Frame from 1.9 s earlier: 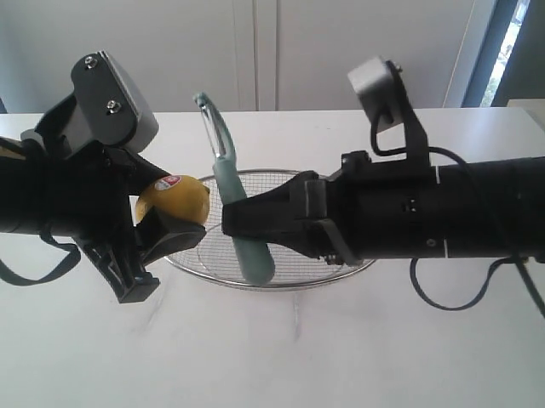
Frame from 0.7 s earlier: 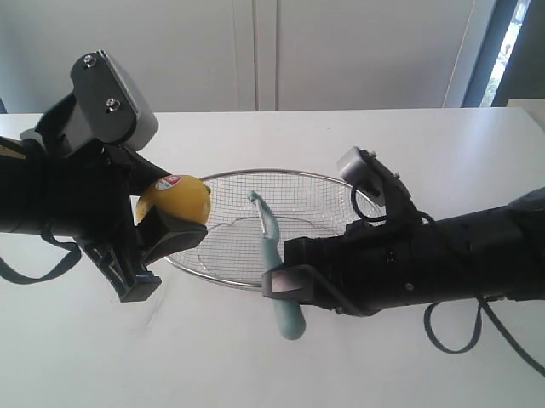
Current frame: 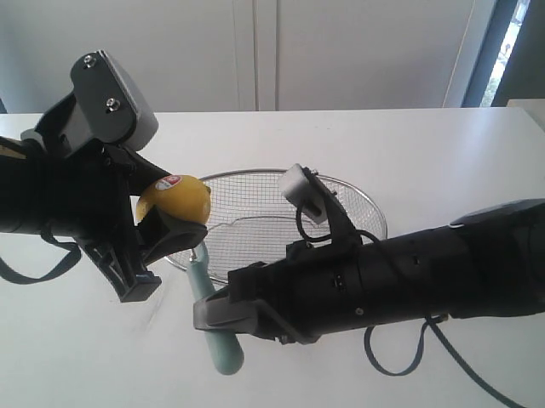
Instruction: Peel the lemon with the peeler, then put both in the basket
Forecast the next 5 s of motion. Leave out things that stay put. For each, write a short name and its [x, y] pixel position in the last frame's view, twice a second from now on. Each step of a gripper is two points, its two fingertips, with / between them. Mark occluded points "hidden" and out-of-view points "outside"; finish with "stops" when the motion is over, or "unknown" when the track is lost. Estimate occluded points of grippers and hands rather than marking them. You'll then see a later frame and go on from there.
teal peeler: [207, 300] [211, 289] [215, 279] [221, 265] [230, 237] [239, 202] [324, 207] [289, 221] [253, 235] [227, 240] [267, 198]
robot's right gripper: [193, 318]/[211, 321] [194, 302]/[213, 305] [199, 297]/[218, 301] [204, 289]/[221, 293] [215, 261]/[233, 266] [224, 233]/[243, 235] [310, 240]/[332, 238] [279, 327]/[300, 329] [207, 295]/[226, 299] [212, 264]/[232, 268] [224, 216]/[246, 213]

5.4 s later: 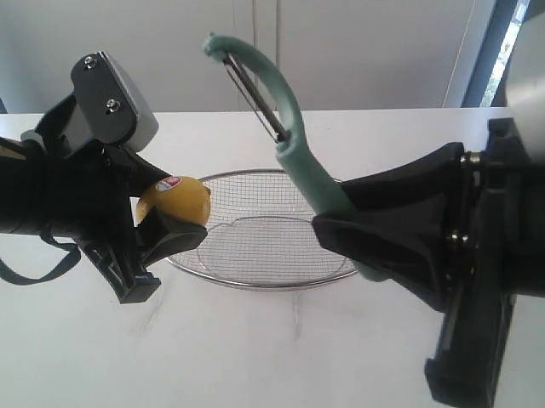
teal peeler: [305, 163] [345, 109] [384, 22] [352, 38] [302, 80] [268, 125] [298, 183] [310, 222] [291, 235] [281, 242] [279, 243]
robot's right gripper: [320, 232]/[338, 200] [364, 173]/[383, 140] [391, 61]/[420, 33] [389, 55]/[416, 39] [376, 125]/[397, 111] [285, 188]/[301, 178] [318, 218]/[335, 212] [305, 248]/[320, 240] [294, 250]/[325, 233] [291, 178]/[331, 157] [341, 189]/[353, 183]

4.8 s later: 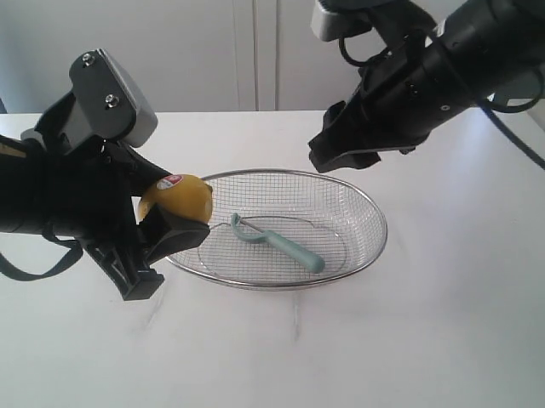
yellow lemon: [175, 201] [175, 201] [175, 201] [179, 217] [200, 196] [215, 212] [222, 228] [225, 234] [228, 238] [232, 245] [230, 245]
robot's left gripper: [172, 186]/[208, 232] [172, 186]/[208, 232] [172, 187]/[208, 233] [171, 218]/[206, 263] [179, 192]/[218, 223] [210, 202]/[247, 229] [218, 215]/[253, 242] [217, 222]/[251, 250] [221, 224]/[251, 254] [215, 216]/[252, 249] [166, 184]/[169, 186]
robot's right gripper: [313, 165]/[346, 148] [372, 221]/[372, 221] [385, 241]/[385, 241] stops

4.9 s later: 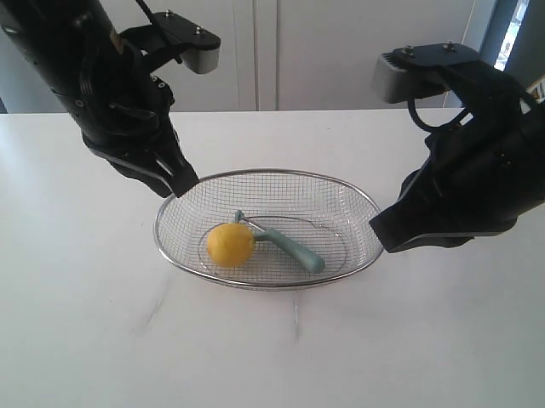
robot's left gripper: [171, 189]/[174, 191] [166, 184]/[169, 186] [166, 183]/[169, 185] [159, 160]/[162, 162] [136, 39]/[140, 40] outside/[3, 115] outside outside outside outside outside

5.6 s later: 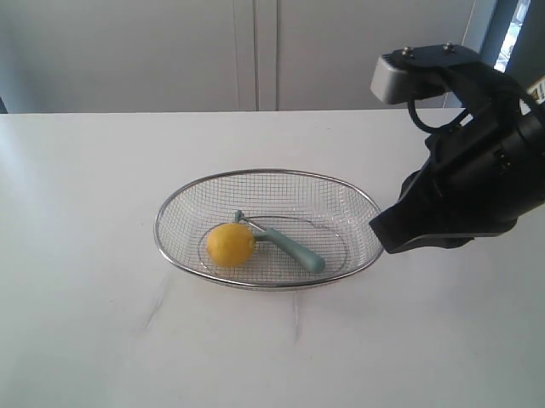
robot's right gripper: [384, 240]/[384, 240] [384, 239]/[385, 239] [442, 188]/[442, 188] outside outside outside outside outside outside outside outside

